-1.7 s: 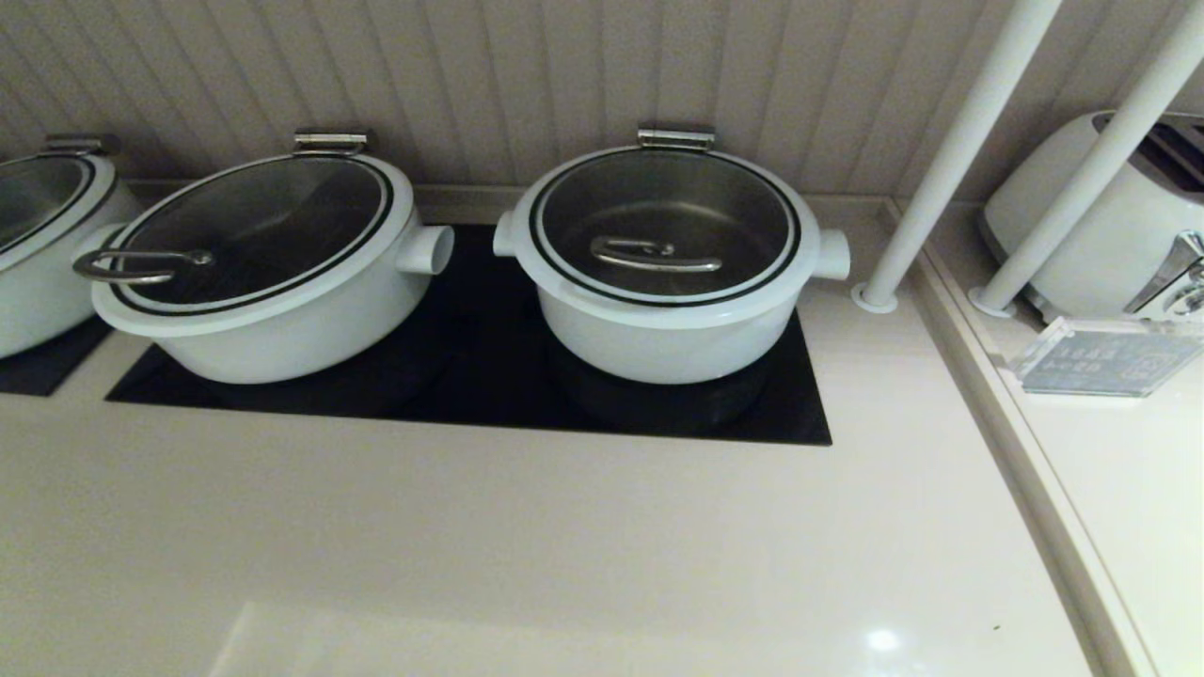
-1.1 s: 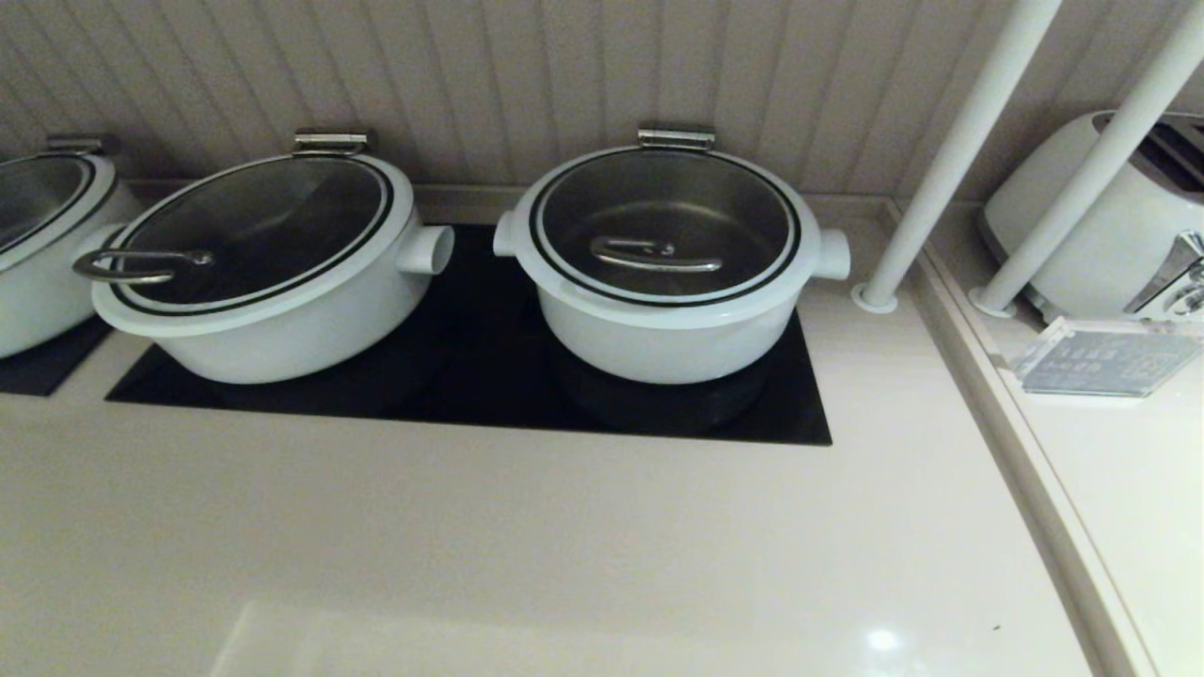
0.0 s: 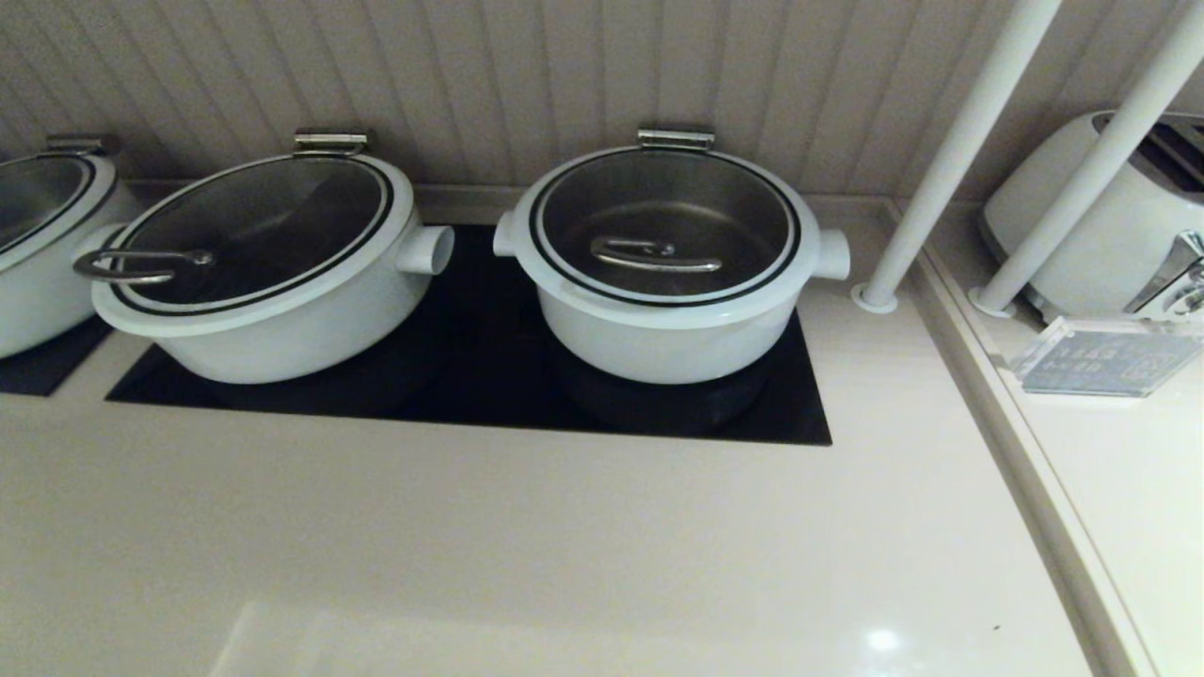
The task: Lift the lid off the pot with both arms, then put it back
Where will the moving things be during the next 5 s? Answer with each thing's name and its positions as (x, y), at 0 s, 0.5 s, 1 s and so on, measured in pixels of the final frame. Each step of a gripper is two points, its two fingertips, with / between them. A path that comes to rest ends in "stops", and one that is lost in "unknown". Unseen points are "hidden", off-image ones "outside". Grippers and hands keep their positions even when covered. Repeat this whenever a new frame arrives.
robot's left gripper: outside outside outside outside outside outside outside outside outside outside (43, 601)/(48, 604)
robot's right gripper: outside (1054, 447)/(1056, 442) (805, 345)/(807, 342) (710, 331)/(712, 328) (679, 317)/(682, 314) (657, 304)/(660, 301) (663, 254)/(666, 252) (661, 235)/(664, 233) (666, 217)/(670, 215) stops

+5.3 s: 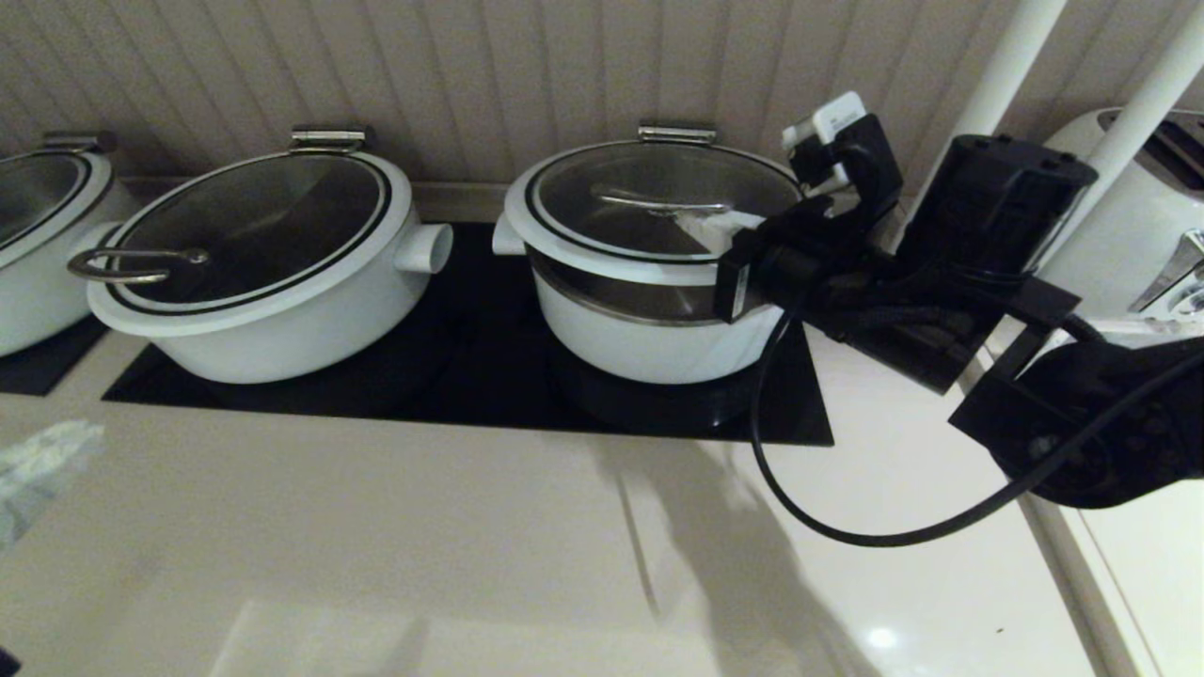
robot's left gripper: (100, 424)/(105, 426) (300, 310)/(303, 312) (465, 302)/(468, 304) (541, 309)/(544, 310) (559, 270)/(562, 271) (566, 255)/(569, 256) (568, 243)/(571, 244) (568, 243)/(570, 244) (569, 246)/(572, 247) (573, 227)/(576, 228) (574, 225)/(577, 226)
robot's right gripper: (668, 211)/(672, 209) (665, 206)/(668, 204) (662, 194)/(665, 192) (660, 193)/(663, 191) (660, 189)/(664, 187) (664, 185)/(668, 184) (670, 197)/(674, 195) (689, 221)/(692, 219) (725, 254)/(728, 252) (775, 305)/(778, 303) (785, 351)/(788, 348)

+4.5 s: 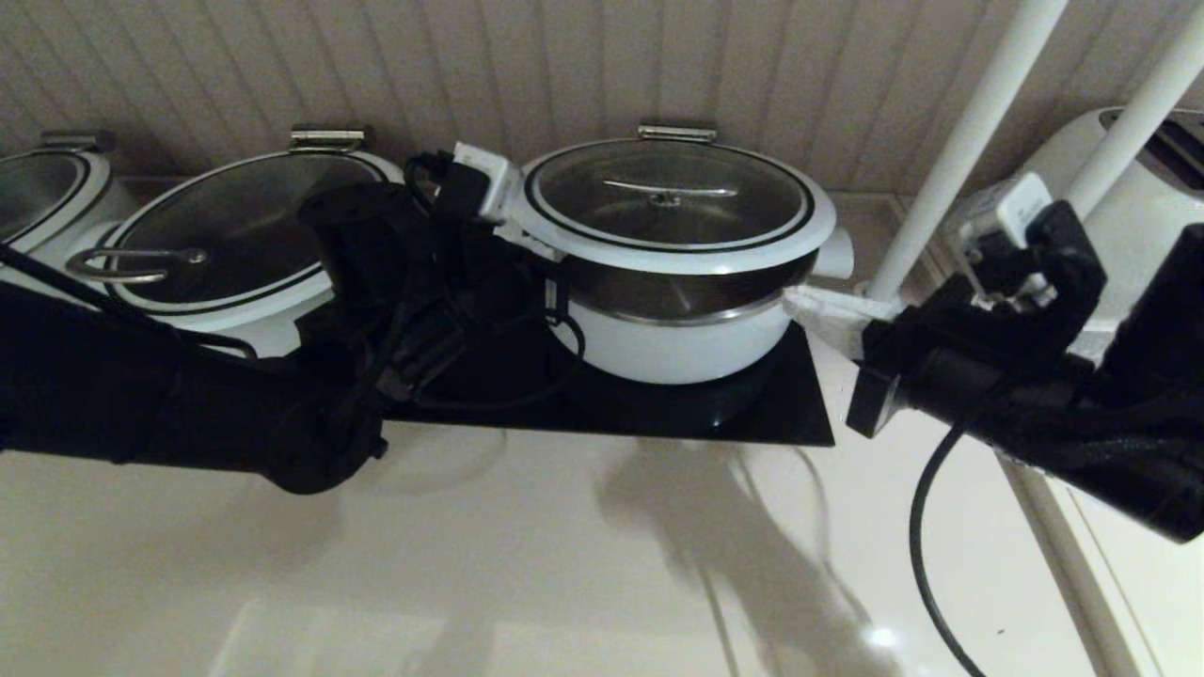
robot's left gripper: (573, 228)/(575, 229) (574, 225)/(577, 226) (573, 226)/(576, 227) (572, 227)/(575, 228) (570, 228)/(573, 229) (570, 229)/(573, 230) (570, 243)/(573, 244) (552, 291)/(554, 292) (502, 357)/(505, 359) (377, 425)/(380, 426) (254, 514)/(258, 515)
robot's right gripper: (773, 301)/(776, 298) (787, 349)/(790, 346) (747, 338)/(750, 335) (716, 313)/(719, 311) (723, 282)/(726, 280) (744, 251)/(747, 249) (745, 234)/(748, 233) (746, 231)/(749, 230) (747, 226)/(750, 224) stops

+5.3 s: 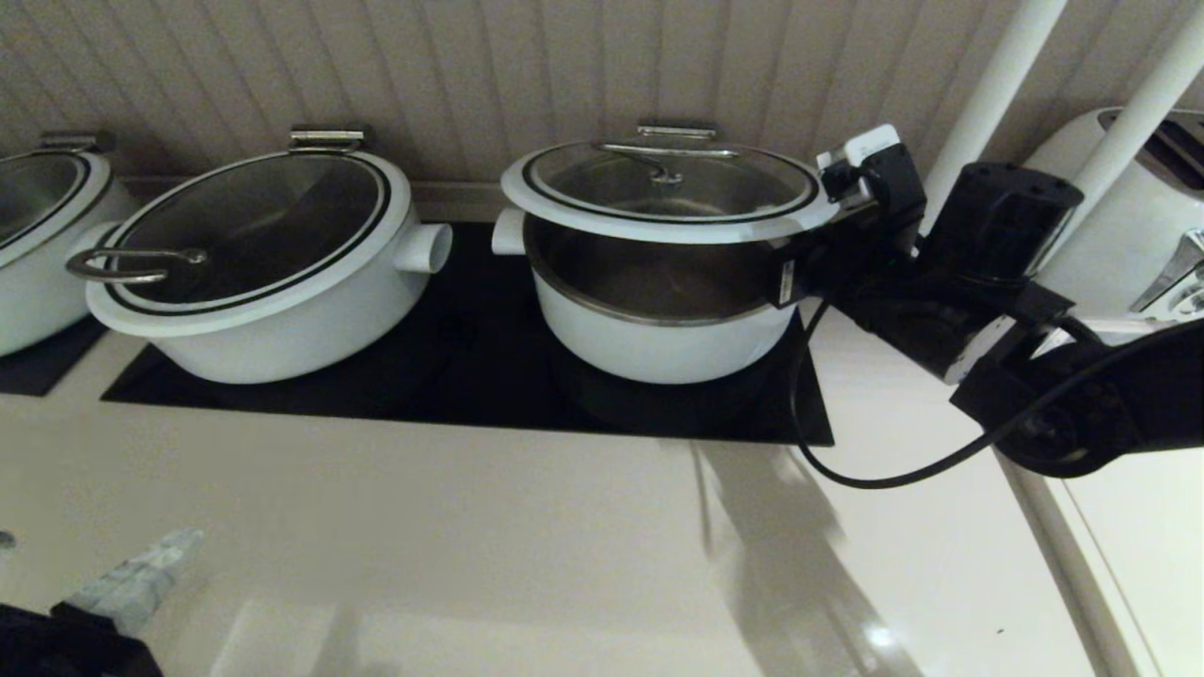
glass pot lid with white rim and metal handle: (670, 190) (670, 190) (670, 190) (670, 190) (670, 190) (670, 182) (671, 172) (674, 158) (678, 134) (681, 111) (682, 86)
robot's left gripper: (194, 536)/(198, 536) outside outside outside outside outside outside outside stops
robot's right gripper: (748, 215)/(751, 214) (748, 215)/(751, 213) (748, 213)/(751, 212) (747, 213)/(751, 212) (747, 214)/(750, 212) (747, 213)/(750, 211) (750, 192)/(753, 190) (756, 174)/(759, 173) (767, 148)/(771, 147) (783, 122)/(786, 121) (799, 79)/(803, 78)

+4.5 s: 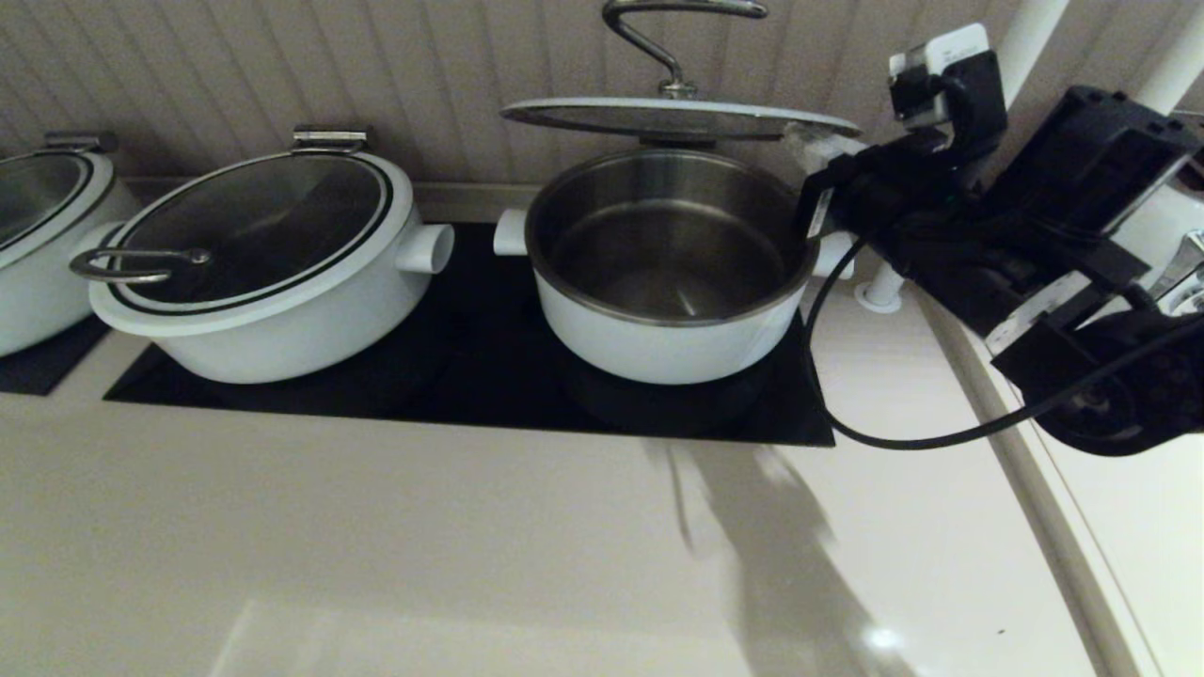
glass pot lid with white rim and metal handle: (681, 113) (682, 87) (684, 62) (685, 43) (686, 36) (687, 31) (687, 34) (687, 34) (687, 34) (686, 36) (677, 73)
robot's right gripper: (781, 125)/(785, 124) (798, 81)/(803, 80) (804, 67)/(808, 66) (805, 32)/(809, 31) outside (808, 28)/(812, 27) (818, 72)/(822, 71) (868, 39)/(872, 38) outside outside (806, 30)/(809, 28)

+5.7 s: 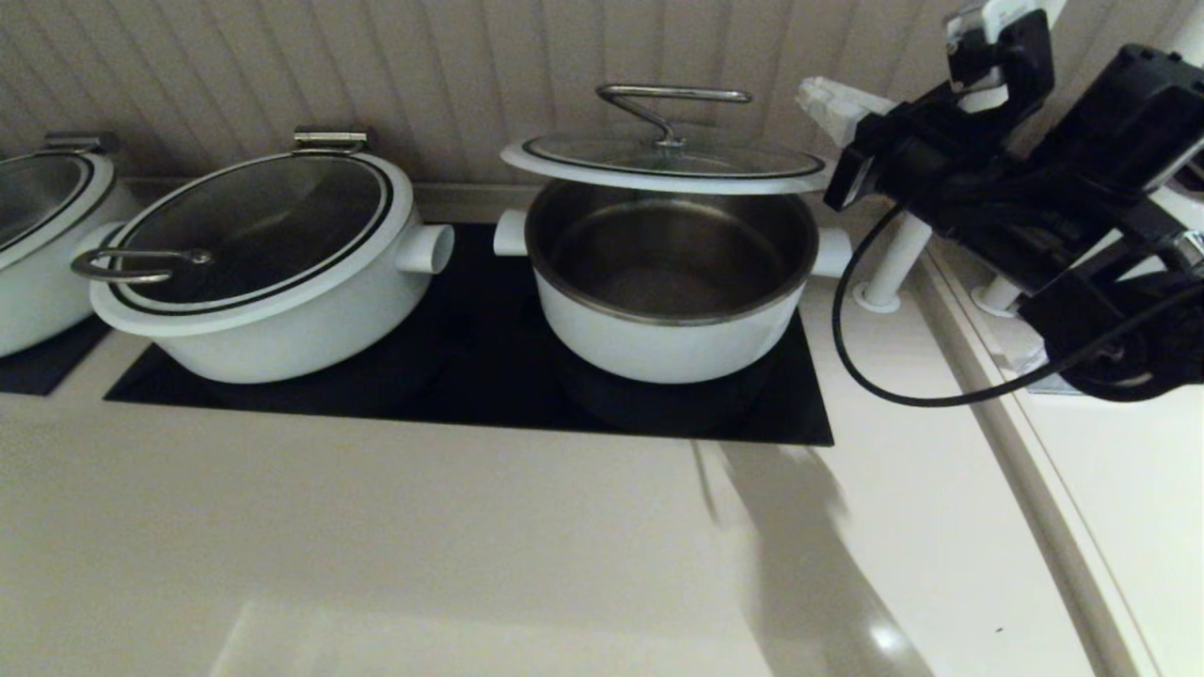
glass pot lid with white rim and metal handle: (666, 160) (666, 166) (667, 179) (668, 191) (667, 207) (666, 224) (666, 235) stops
robot's right gripper: (791, 91)/(794, 89) (777, 141)/(780, 139) (769, 164)/(772, 162) (765, 186)/(768, 184) (758, 207)/(761, 205) (747, 236)/(750, 234) (740, 269)/(743, 267) (755, 267)/(758, 265) (836, 271)/(839, 269) (986, 416)/(990, 414) (1045, 496)/(1049, 494)

